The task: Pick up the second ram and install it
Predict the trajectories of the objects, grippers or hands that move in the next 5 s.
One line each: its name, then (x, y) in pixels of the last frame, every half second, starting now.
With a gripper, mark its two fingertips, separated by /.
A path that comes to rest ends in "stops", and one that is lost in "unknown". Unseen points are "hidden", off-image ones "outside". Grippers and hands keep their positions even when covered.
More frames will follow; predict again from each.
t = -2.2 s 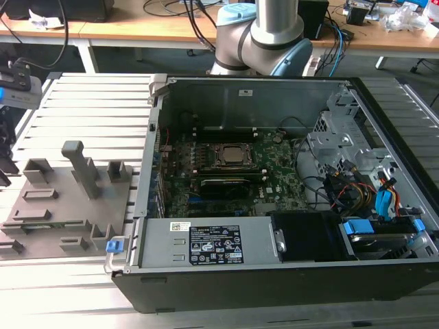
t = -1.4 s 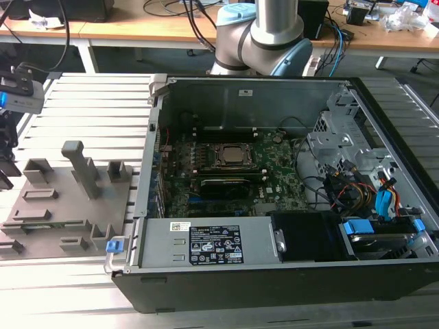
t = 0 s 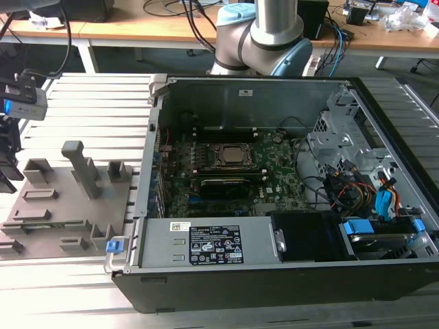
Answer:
black two-finger gripper: (23, 179)/(14, 191) (23, 186)/(15, 198) (23, 193)/(15, 206) (27, 194)/(19, 207) (31, 195)/(23, 208) (34, 196)/(26, 209) (35, 198)/(28, 211) (36, 200)/(29, 212) (37, 202)/(30, 214) (38, 203)/(31, 216) (41, 207)/(33, 220)

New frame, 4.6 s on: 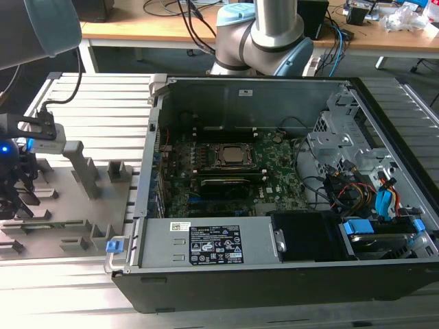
black two-finger gripper: (38, 204)/(32, 216) (41, 208)/(34, 221) (44, 213)/(36, 226) (49, 216)/(43, 229) (51, 219)/(45, 232) stops

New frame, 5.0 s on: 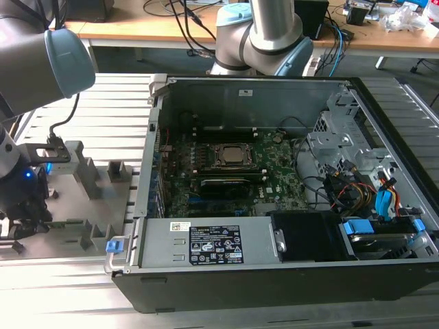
black two-finger gripper: (51, 220)/(47, 231) (51, 222)/(48, 228) (50, 223)/(49, 227) (50, 223)/(49, 227) (50, 223)/(49, 228) (51, 223)/(50, 228) (51, 223)/(50, 228) (51, 223)/(50, 228) (50, 222)/(49, 226) (48, 220)/(47, 224) (47, 218)/(46, 222)

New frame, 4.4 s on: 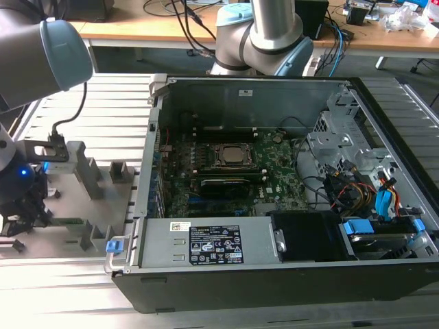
green RAM stick: (41, 222) (40, 220) (39, 218) (38, 216) (37, 214) (35, 213) (32, 210) (30, 206) (28, 203) (25, 199) (22, 194)
black two-finger gripper: (49, 220)/(47, 224) (48, 218)/(46, 222) (46, 216)/(45, 220) (45, 214)/(44, 218) (44, 212)/(42, 216) (41, 210)/(40, 214) (39, 207)/(37, 211) (36, 203)/(34, 207) (33, 200)/(31, 204) (30, 196)/(28, 200) (25, 191)/(23, 195)

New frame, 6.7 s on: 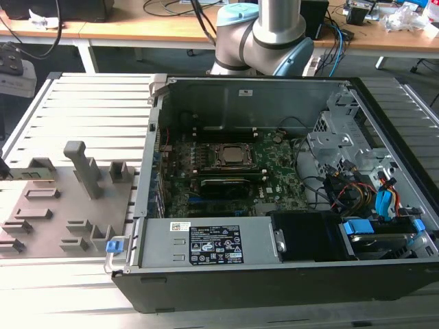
green RAM stick: (10, 174) (8, 170) (7, 165) (6, 161) (5, 156) (4, 149) (4, 145) (3, 138) (2, 123) (2, 113) (1, 106)

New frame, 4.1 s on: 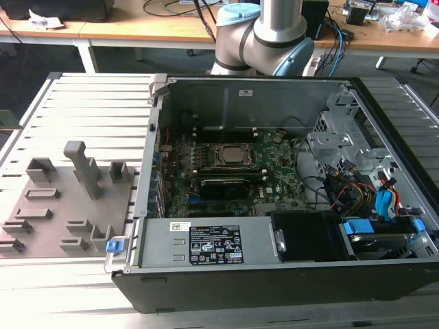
green RAM stick: (2, 120) (2, 112) (1, 105) (1, 100) (1, 94) (2, 91) (2, 90) (5, 96) (13, 101) (30, 105) (46, 109)

